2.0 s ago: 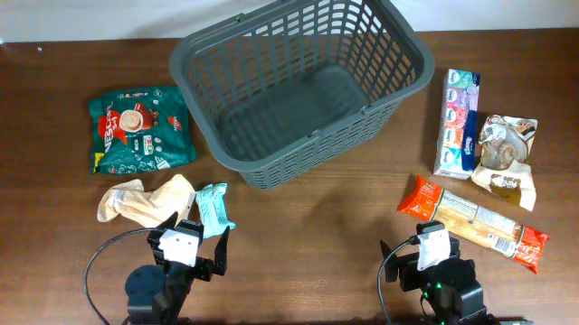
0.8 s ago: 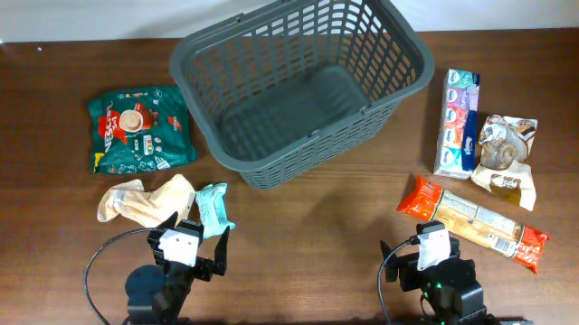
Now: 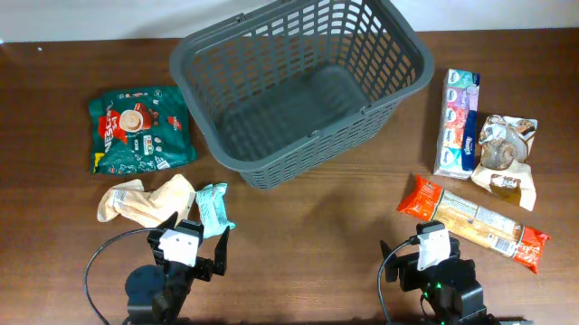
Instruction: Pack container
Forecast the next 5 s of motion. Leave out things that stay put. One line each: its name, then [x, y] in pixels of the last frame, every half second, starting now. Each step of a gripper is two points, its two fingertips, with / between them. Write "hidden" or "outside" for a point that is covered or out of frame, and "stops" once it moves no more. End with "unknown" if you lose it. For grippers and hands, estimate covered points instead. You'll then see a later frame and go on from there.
robot's left gripper: [182, 216]/[227, 229] [182, 216]/[227, 228] [182, 216]/[227, 228] [182, 216]/[227, 228] [193, 203]/[237, 222] [155, 171]/[212, 188] [156, 155]/[215, 177] [248, 125]/[269, 135] [238, 103]/[238, 103] [231, 94]/[231, 94] [228, 84]/[228, 84]
robot's right gripper: [384, 243]/[427, 232] [384, 243]/[427, 232] [384, 243]/[427, 232] [384, 243]/[427, 232] [384, 243]/[427, 232] [383, 227]/[420, 227] [376, 227]/[406, 231] [394, 222]/[398, 222] [422, 153]/[422, 153] [387, 56]/[387, 56] [408, 47]/[408, 47]

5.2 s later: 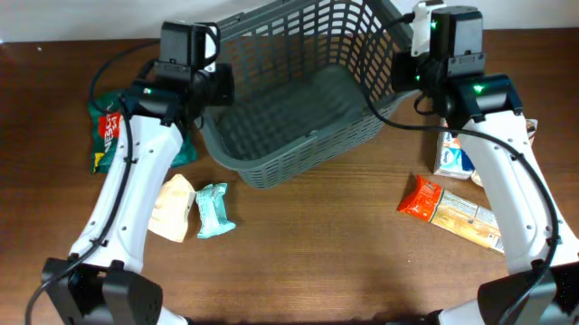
robot's left gripper: [219, 79]/[219, 79] [209, 73]/[209, 73] [204, 66]/[204, 66] [193, 56]/[193, 56] [169, 58]/[169, 58] [128, 94]/[128, 94] [171, 115]/[171, 115] [186, 103]/[186, 103] [179, 81]/[180, 80] [173, 75]/[174, 74] [148, 87]/[150, 86]
robot's right gripper: [404, 57]/[404, 57] [397, 80]/[397, 80] [383, 100]/[383, 100] [374, 105]/[374, 105] [418, 56]/[418, 56] [481, 68]/[481, 68] [443, 87]/[443, 87] [421, 94]/[421, 94] [419, 103]/[419, 103] [408, 111]/[408, 111] [426, 94]/[426, 94]

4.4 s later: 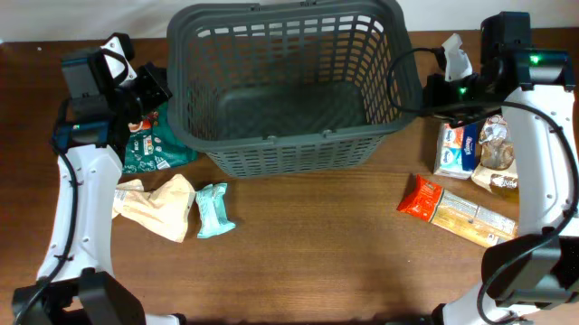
robot's left gripper: [173, 75]/[174, 74] [159, 90]/[161, 89] [135, 118]/[135, 118] [156, 190]/[156, 190] [156, 203]/[156, 203] [150, 180]/[150, 180] [111, 186]/[170, 180] [113, 190]/[171, 184] stops
robot's right gripper: [408, 110]/[408, 110] [418, 102]/[418, 102] [460, 107]/[460, 107] [482, 199]/[482, 199] [463, 247]/[463, 247] [463, 248]/[463, 248] [447, 239]/[482, 239] [437, 229]/[493, 229] [442, 224]/[499, 227] [457, 176]/[516, 184] [467, 126]/[514, 137]

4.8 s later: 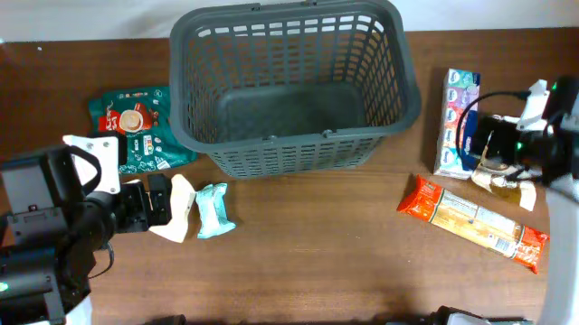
multicoloured tissue multipack: [458, 124] [458, 124] [458, 124] [458, 124] [457, 124] [456, 124] [458, 105] [465, 57] [471, 9] [309, 51] [298, 105]
robot's right gripper: [474, 138]/[526, 151] [454, 123]/[496, 133] [430, 127]/[468, 135] [433, 128]/[472, 140] [434, 130]/[473, 142] [435, 137]/[468, 147] [441, 138]/[463, 145] [462, 96]/[483, 103] [448, 15]/[475, 16] [319, 82]/[331, 54] [312, 120]/[319, 83]

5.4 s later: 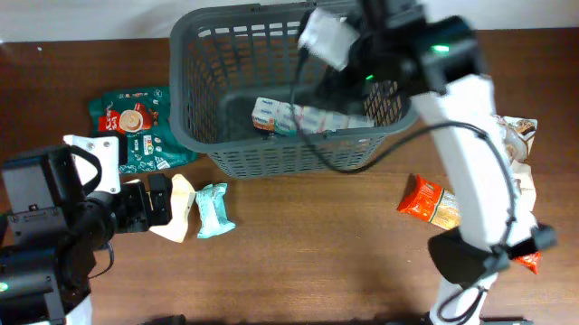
beige and brown food pouch: [506, 161] [506, 161] [506, 161] [506, 157] [510, 139] [513, 122] [466, 59] [387, 44] [357, 64] [331, 97] [319, 96]
robot's right gripper: [322, 87]/[346, 35] [489, 43]/[550, 29] [489, 111]/[533, 121] [476, 145]/[517, 156] [495, 158]/[504, 161] [498, 142]/[500, 142] outside [360, 34]/[361, 33] [354, 44]/[355, 44] [327, 67]/[350, 35] [382, 48]/[431, 21]

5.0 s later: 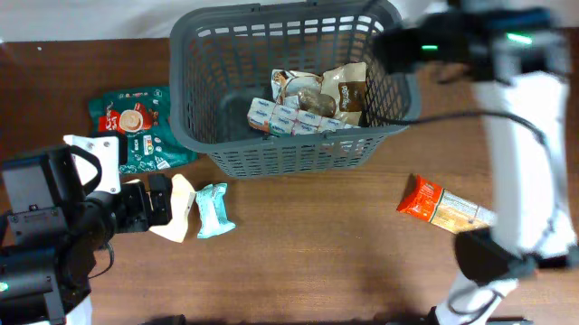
grey plastic basket: [294, 88] [294, 88] [294, 88] [294, 88] [294, 88] [294, 88] [294, 88] [294, 88] [294, 88] [280, 84] [267, 79]
multicoloured tissue multipack: [306, 122] [306, 122] [306, 122] [306, 122] [306, 122] [306, 122] [306, 122] [306, 122] [306, 122] [294, 118] [281, 115]
beige and brown food pouch: [319, 96] [319, 96] [319, 96] [319, 96] [319, 96] [319, 96] [319, 96] [319, 96] [319, 96] [308, 93] [297, 89]
orange spaghetti packet: [473, 224] [473, 224] [473, 224] [472, 224] [472, 224] [472, 223] [472, 223] [479, 220] [477, 210] [397, 130] [317, 51]
robot's right gripper: [382, 48]/[431, 21] [543, 74]/outside [535, 110]/[575, 146] [496, 170]/[521, 209] [474, 203]/[486, 244] [474, 205]/[484, 246] [477, 211]/[483, 237] [483, 215]/[484, 221] [482, 204]/[483, 206] [466, 50]/[468, 51] [320, 44]/[321, 41]

